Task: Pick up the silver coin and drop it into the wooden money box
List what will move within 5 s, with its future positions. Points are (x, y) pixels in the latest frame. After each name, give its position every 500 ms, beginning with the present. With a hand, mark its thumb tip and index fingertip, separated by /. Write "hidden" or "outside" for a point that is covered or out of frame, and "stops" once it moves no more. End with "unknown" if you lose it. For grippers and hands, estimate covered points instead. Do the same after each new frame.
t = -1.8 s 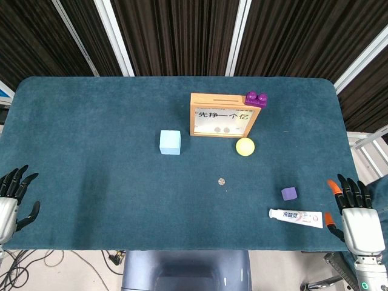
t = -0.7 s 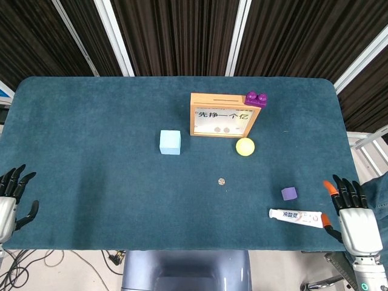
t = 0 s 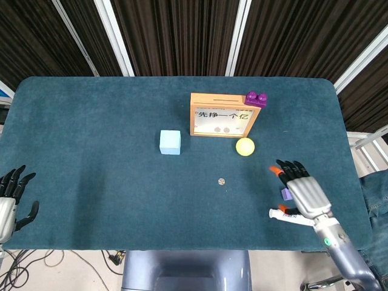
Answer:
right robot hand: (279, 206)/(270, 168) (250, 196)/(239, 169) (239, 193)/(231, 174) (230, 191)/(224, 176) (227, 191)/(221, 177) (226, 192)/(220, 178) (226, 192)/(220, 179) (226, 192)/(221, 179) (225, 190)/(221, 179) (223, 188)/(221, 179) (222, 186)/(220, 179)

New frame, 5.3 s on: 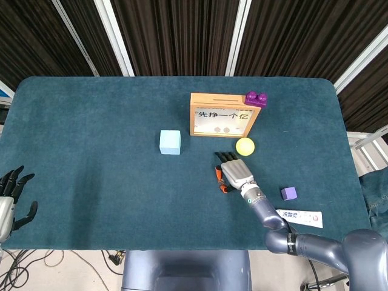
right robot hand: (221, 186)/(219, 179) (221, 183)/(219, 176) (222, 175)/(220, 174) (224, 170)/(222, 169) (227, 150)/(226, 148) (225, 118)/(223, 117) (224, 95)/(222, 93) (226, 89)/(224, 87) (227, 93)/(225, 91) (228, 96)/(226, 93) (227, 97)/(225, 94)

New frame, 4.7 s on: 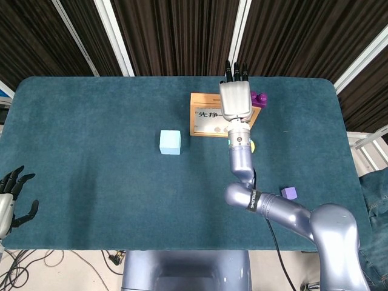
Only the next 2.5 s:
right robot hand: (228, 96)/(226, 94) (226, 97)/(224, 95) (226, 98)/(224, 95) (226, 99)/(221, 85) (226, 109)/(219, 89) (255, 151)/(247, 125)

